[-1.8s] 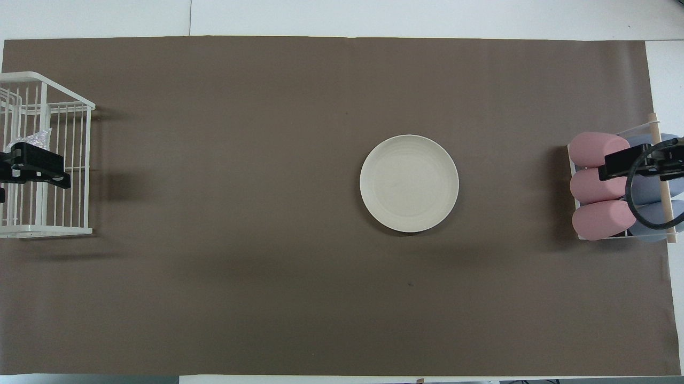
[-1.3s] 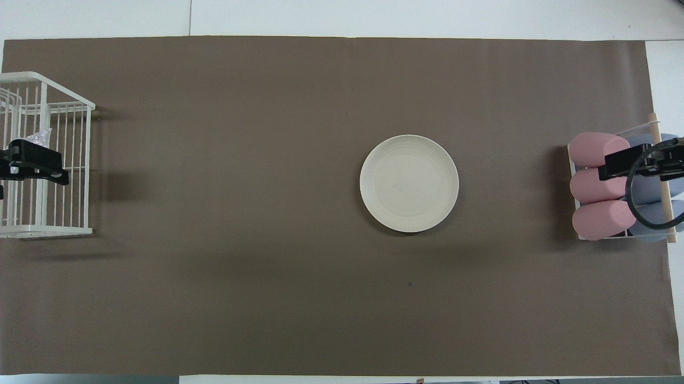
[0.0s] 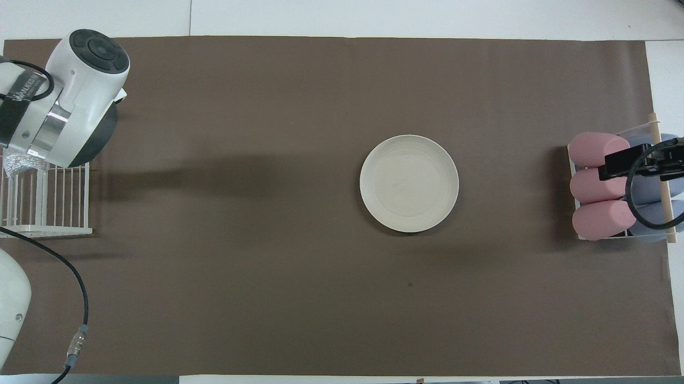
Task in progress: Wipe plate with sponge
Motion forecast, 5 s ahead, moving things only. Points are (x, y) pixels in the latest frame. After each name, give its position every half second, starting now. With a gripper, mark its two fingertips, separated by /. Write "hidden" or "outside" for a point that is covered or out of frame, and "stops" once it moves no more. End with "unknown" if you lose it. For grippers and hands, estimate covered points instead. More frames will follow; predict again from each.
silver mesh sponge: (25, 157) (25, 157) (26, 159) (38, 166) (67, 182) (130, 195) (192, 214) (266, 248) (309, 264) (314, 273) (316, 282)
robot's left gripper: (70, 150)/(12, 141) (62, 146)/(14, 137) (38, 146)/(35, 146) (40, 148)/(36, 148) (89, 161)/(86, 162) (110, 175)/(108, 177) (172, 199)/(172, 201) (241, 232)/(241, 233) (299, 258)/(299, 258) (301, 263)/(300, 263) (300, 266)/(300, 267)
robot's right gripper: (660, 171)/(603, 172) (660, 171)/(603, 172) (660, 171)/(603, 172) (659, 166)/(602, 167) (653, 169)/(595, 162) (635, 193)/(580, 165) (578, 233)/(534, 184) (517, 264)/(484, 206) (444, 294)/(419, 233) (367, 326)/(353, 264) (340, 321)/(330, 261)

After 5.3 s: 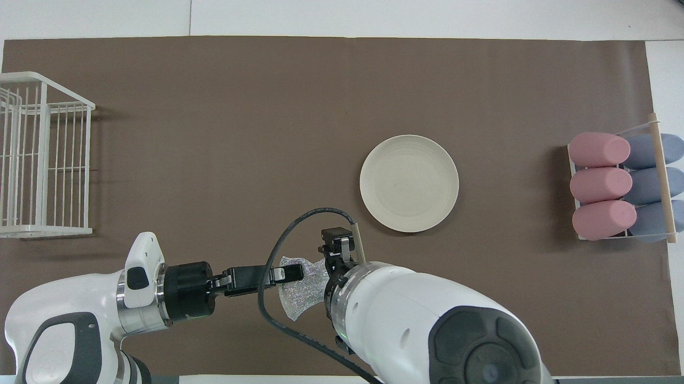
silver mesh sponge: (313, 286) (308, 293) (307, 295) (318, 276) (359, 208) (375, 199) (398, 190) (407, 186) (374, 198) (387, 190) (397, 186)
robot's left gripper: (300, 268)/(300, 269) (301, 274)/(301, 275) (302, 280)/(302, 280) (297, 279)/(296, 283) (268, 271)/(259, 277) (244, 275)/(221, 275) (216, 270)/(186, 268) (206, 257)/(173, 256) (210, 253)/(176, 252) (208, 253)/(174, 251) (205, 251)/(171, 250)
robot's right gripper: (336, 312)/(327, 253) (323, 310)/(317, 278) (321, 295)/(319, 287) (329, 285)/(328, 279) (362, 200)/(360, 195) (379, 199)/(377, 195) (408, 181)/(406, 178) (415, 179)/(413, 176) (376, 195)/(375, 192) (415, 175)/(414, 172) (407, 179)/(406, 176)

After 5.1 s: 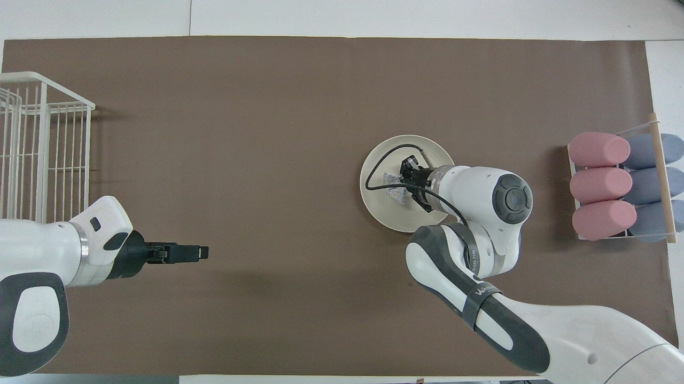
silver mesh sponge: (399, 186) (372, 199) (355, 220) (336, 242) (310, 259) (310, 259) (311, 259) (309, 264) (305, 268) (299, 258) (277, 242)
robot's left gripper: (205, 251)/(171, 250) (200, 249)/(166, 249) (196, 247)/(163, 249) (209, 233)/(184, 244) (220, 233)/(210, 249) (277, 261)/(264, 272) (293, 264)/(286, 269) (291, 267)/(290, 267) (290, 266)/(289, 266) (279, 255)/(278, 256) (263, 237)/(261, 238)
robot's right gripper: (401, 182)/(399, 179) (377, 196)/(375, 193) (371, 217)/(369, 212) (341, 251)/(340, 245) (317, 273)/(316, 267) (318, 273)/(317, 266) (319, 273)/(318, 266) (320, 274)/(319, 266) (379, 285)/(350, 240) (503, 231)/(448, 204) (589, 199)/(528, 189)

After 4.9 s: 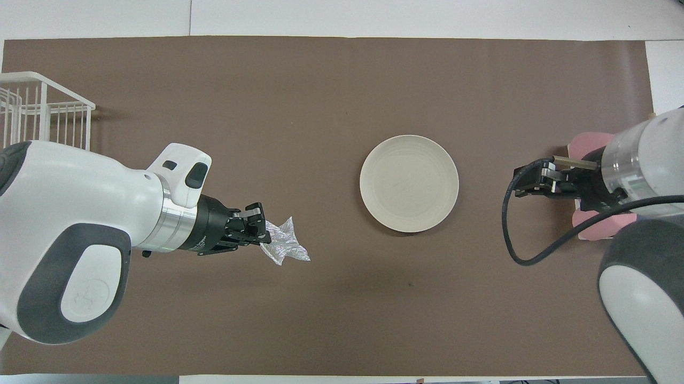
silver mesh sponge: (283, 241) (222, 248) (167, 257) hidden (21, 174) hidden hidden hidden hidden hidden (25, 167)
robot's left gripper: (269, 237)/(267, 238) (204, 241)/(201, 242) (130, 248)/(127, 249) (89, 220)/(87, 221) (43, 173)/(40, 173) (29, 157)/(27, 157) (39, 161)/(36, 161) (52, 163)/(22, 155) (66, 165)/(15, 151) (87, 153)/(28, 154) (83, 157)/(22, 173)
robot's right gripper: (580, 202)/(520, 190) (642, 174)/(583, 174) (653, 168)/(596, 172) (660, 169)/(603, 171) stops

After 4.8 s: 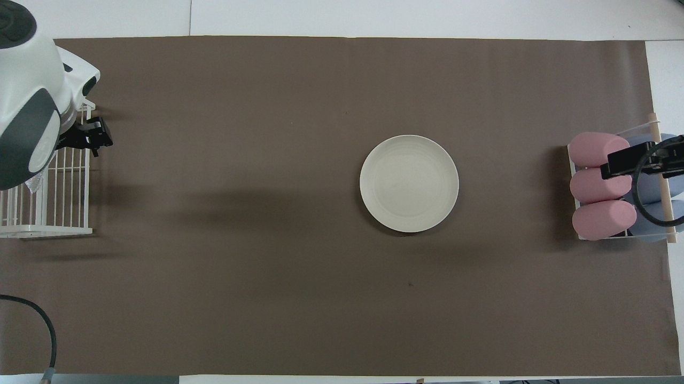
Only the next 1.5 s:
robot's left gripper: (91, 152)/(30, 163) (65, 177)/(4, 194) (80, 187)/(21, 204) (72, 179)/(12, 196)

